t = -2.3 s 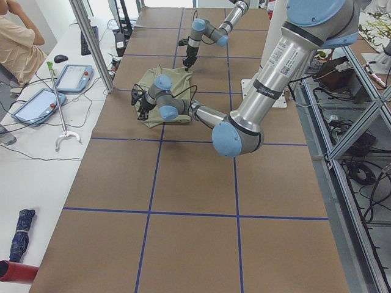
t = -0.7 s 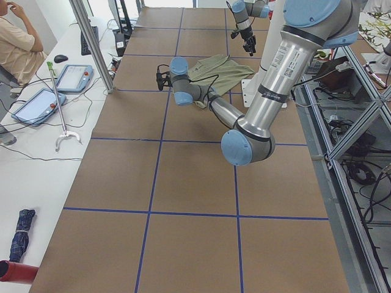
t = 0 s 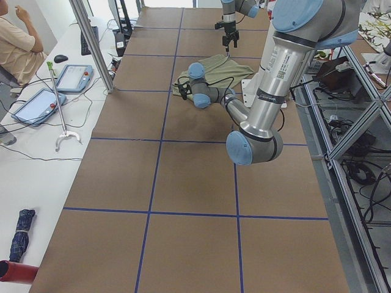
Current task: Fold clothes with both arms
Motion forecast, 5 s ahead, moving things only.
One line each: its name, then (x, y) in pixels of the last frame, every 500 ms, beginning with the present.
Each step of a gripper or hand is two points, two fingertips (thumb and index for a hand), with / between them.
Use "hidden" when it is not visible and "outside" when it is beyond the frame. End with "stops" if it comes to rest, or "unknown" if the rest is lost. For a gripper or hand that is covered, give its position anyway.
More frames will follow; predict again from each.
olive green shirt: (213, 77) (211, 78) (209, 79) (204, 82) (191, 90) (183, 94) (180, 96) stops
person's left hand, as seen in the image: (17, 12)/(16, 6) (22, 15)/(25, 12) (28, 19)/(35, 17) (30, 21)/(39, 19) (24, 18)/(29, 9) (25, 19)/(30, 11) (30, 24)/(38, 21) (34, 26)/(42, 25) (37, 28)/(44, 27) (42, 40)/(47, 44) (45, 36)/(50, 36)
person's right hand, as seen in the image: outside outside outside outside (27, 13)/(32, 4) (30, 17)/(36, 11) (35, 23)/(42, 21) outside outside (44, 39)/(43, 42) (44, 40)/(44, 44)
robot's left gripper: (200, 103)/(195, 93) (205, 108)/(201, 98) (204, 108)/(202, 103) (186, 110)/(186, 110) (152, 108)/(152, 108) (136, 105)/(136, 104) (138, 104)/(138, 97) (152, 108)/(152, 98) (157, 112)/(157, 102) stops
robot's right gripper: (229, 52)/(236, 48) (222, 51)/(230, 48) (222, 52)/(230, 48) (221, 51)/(229, 48) (219, 50)/(227, 47) (213, 49)/(221, 47) (207, 52)/(214, 51) (206, 65)/(211, 62) (210, 77)/(212, 71) (212, 82)/(209, 74) (216, 87)/(211, 79)

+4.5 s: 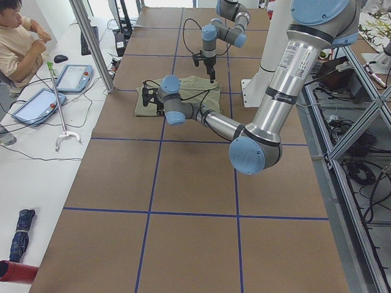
person's left hand, as seen in the image: (43, 42)/(48, 46) (45, 35)/(50, 35) (46, 29)/(52, 25) (37, 24)/(41, 18) (28, 18)/(30, 12) (21, 14)/(23, 8) (21, 14)/(21, 9) (20, 15)/(20, 10) stops
person's right hand, as seen in the image: (44, 39)/(43, 42) (44, 40)/(44, 44) (43, 40)/(44, 44) (36, 29)/(36, 30) (29, 19)/(29, 16) (25, 12)/(24, 7) stops
robot's right gripper: (212, 83)/(209, 75) (216, 88)/(211, 79) (218, 88)/(213, 81) (218, 88)/(216, 85) (220, 89)/(217, 85) (217, 85)/(217, 84) (218, 75)/(218, 75) (222, 76)/(221, 74) (216, 77)/(212, 68) (195, 84)/(192, 74) (189, 84)/(185, 74)

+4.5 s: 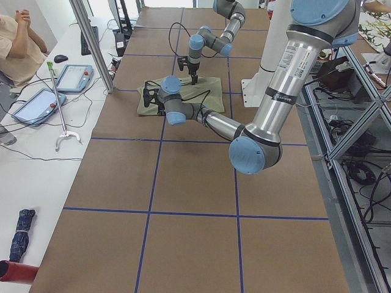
robot's right gripper: (194, 84)/(191, 75) (188, 84)/(185, 74) (182, 73)/(178, 63) (172, 73)/(169, 63) (165, 81)/(162, 70) (164, 84)/(162, 74) (164, 83)/(162, 72) (162, 68)/(159, 58) (168, 69)/(169, 60) (188, 76)/(194, 69) (208, 79)/(215, 74)

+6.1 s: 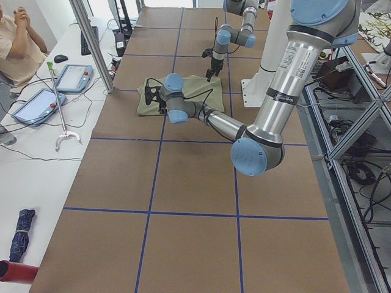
person's right hand, as seen in the image: (20, 12)/(20, 7) (20, 12)/(20, 8) (20, 12)/(20, 8) (20, 13)/(21, 8) (22, 13)/(22, 9) (23, 17)/(23, 13) stops
robot's left gripper: (160, 111)/(159, 101) (160, 111)/(159, 101) (160, 111)/(159, 101) (160, 110)/(160, 100) (166, 105)/(164, 95) (192, 103)/(189, 93) (214, 108)/(208, 98) (224, 111)/(218, 102) (227, 112)/(222, 104) stops
robot's right gripper: (209, 81)/(216, 76) (210, 83)/(216, 78) (212, 83)/(215, 81) (212, 82)/(213, 81) (214, 80)/(214, 79) (216, 78)/(217, 77) stops

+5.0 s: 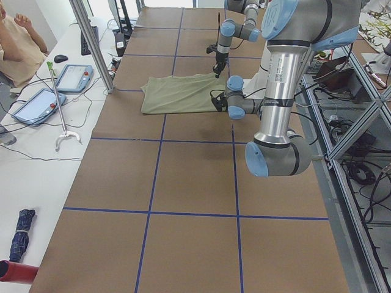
person's left hand, as seen in the image: (15, 21)/(17, 16) (14, 21)/(17, 16) (14, 20)/(17, 15) (14, 20)/(17, 15) (14, 20)/(17, 15) (15, 20)/(17, 14) (16, 19)/(18, 13) (17, 17)/(20, 9) (17, 15)/(22, 5) stops
person's right hand, as seen in the image: (22, 20)/(22, 15) (22, 19)/(22, 15) (22, 19)/(22, 15) (21, 19)/(21, 15) (21, 19)/(21, 15) (22, 18)/(22, 14) (23, 18)/(22, 13) (23, 15)/(23, 8) (23, 12)/(24, 4) stops
robot's left gripper: (227, 111)/(224, 106) (227, 111)/(225, 108) (228, 111)/(226, 107) (229, 111)/(227, 108) (228, 107)/(228, 107) (230, 96)/(229, 96) (233, 84)/(232, 84) (217, 81)/(217, 81) (193, 86)/(192, 86) (178, 91)/(178, 91) (168, 95)/(168, 95)
robot's right gripper: (217, 78)/(218, 77) (217, 78)/(218, 77) (217, 77)/(218, 77) (217, 77)/(218, 77) (217, 77)/(218, 77) (218, 76)/(219, 76) (221, 68)/(221, 68) (208, 62)/(209, 62) (190, 65)/(191, 65) (175, 72)/(176, 72) (166, 74)/(167, 74)

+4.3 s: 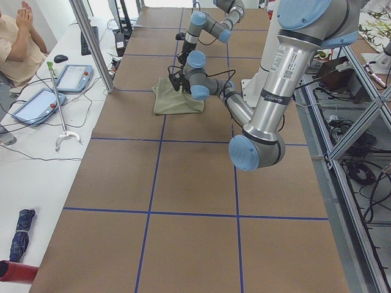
person's left hand, as seen in the image: (18, 13)/(23, 2) (17, 14)/(23, 3) (17, 15)/(22, 4) (17, 15)/(21, 5) (16, 14)/(20, 4) (15, 13)/(20, 3) (16, 12)/(22, 3) (17, 11)/(25, 3) (19, 12)/(27, 4) (21, 14)/(29, 6) (23, 17)/(31, 8)
person's right hand, as seen in the image: (23, 10)/(24, 1) (22, 11)/(23, 2) (22, 12)/(21, 3) (21, 12)/(21, 3) (21, 12)/(22, 3) (21, 12)/(22, 2) (23, 12)/(26, 3) (25, 13)/(29, 3) (27, 14)/(32, 5) (28, 15)/(35, 7) (30, 17)/(37, 9)
robot's left gripper: (184, 90)/(184, 90) (171, 93)/(171, 92) (166, 98)/(165, 97) (161, 101)/(161, 100) (144, 115)/(142, 109) (139, 121)/(138, 114) (130, 148)/(134, 141) (118, 180)/(128, 165) (114, 191)/(126, 172) (129, 190)/(140, 171) (133, 188)/(144, 168)
robot's right gripper: (182, 69)/(183, 69) (169, 73)/(170, 73) (165, 75)/(166, 75) (163, 76)/(165, 76) (149, 70)/(157, 68) (146, 59)/(154, 56) (155, 41)/(159, 36) (168, 19)/(170, 14) (180, 15)/(181, 10) stops

